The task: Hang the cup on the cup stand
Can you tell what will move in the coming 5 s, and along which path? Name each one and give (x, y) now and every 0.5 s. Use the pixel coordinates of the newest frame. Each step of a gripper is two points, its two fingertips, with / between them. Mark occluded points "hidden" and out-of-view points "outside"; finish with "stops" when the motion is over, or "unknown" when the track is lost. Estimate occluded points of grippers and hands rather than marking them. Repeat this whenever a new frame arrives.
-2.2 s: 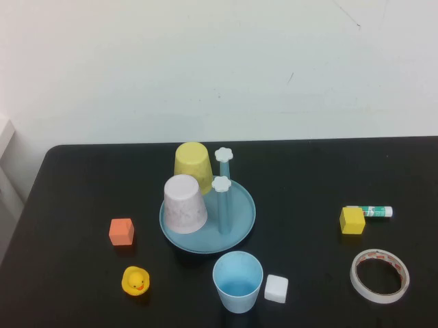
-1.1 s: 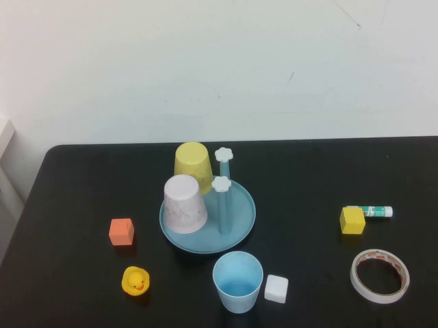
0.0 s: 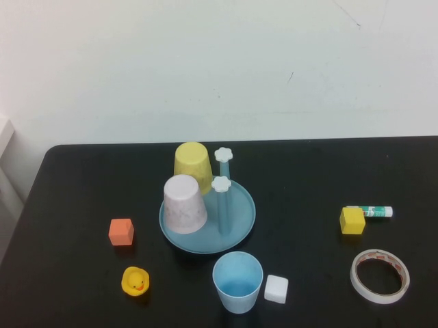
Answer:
light blue plastic cup: (237, 282) (237, 282) (237, 282) (240, 283) (246, 286) (189, 210) (84, 187) (18, 211) (5, 240) (32, 216) (77, 165)
robot's left gripper: outside outside outside outside outside outside outside outside outside outside outside/(35, 166)
robot's right gripper: outside outside (315, 241)/(315, 241) (244, 257)/(259, 234) (245, 276)/(251, 267) (210, 205)/(211, 203) (80, 158)/(82, 155) outside outside (14, 221)/(34, 183) (259, 263)/(260, 249)

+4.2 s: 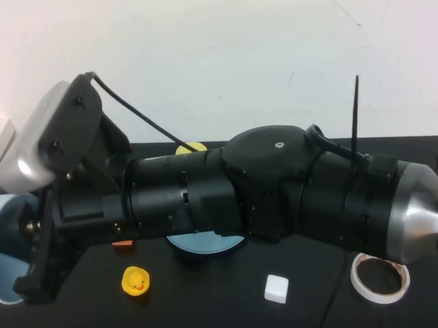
light blue plastic cup: (5, 247) (50, 196) (95, 144) (167, 124) (225, 127) (233, 134) (231, 150) (222, 171) (226, 172) stops
yellow plastic cup: (193, 168) (193, 168) (193, 168) (193, 168) (193, 168) (193, 168) (189, 168) (183, 167) (187, 167) stops
robot's left gripper: outside outside (49, 114)/(93, 130) (181, 80)/(206, 100) (254, 102)/(273, 123) (251, 114)/(269, 134) (241, 126)/(260, 145) (237, 126)/(261, 147) (211, 26)/(215, 31) outside (40, 176)/(40, 176)
robot's right gripper: outside (100, 234)/(111, 198) (289, 248)/(289, 246) (356, 322)/(356, 321) outside outside outside outside outside outside outside

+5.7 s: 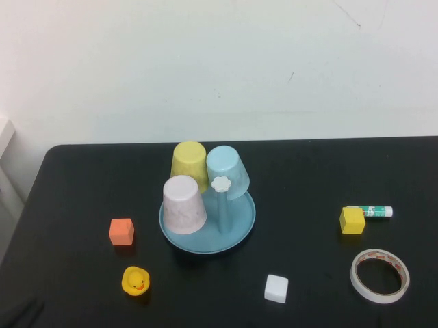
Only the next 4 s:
robot's left gripper: (32, 301)/(32, 301) outside outside outside stops

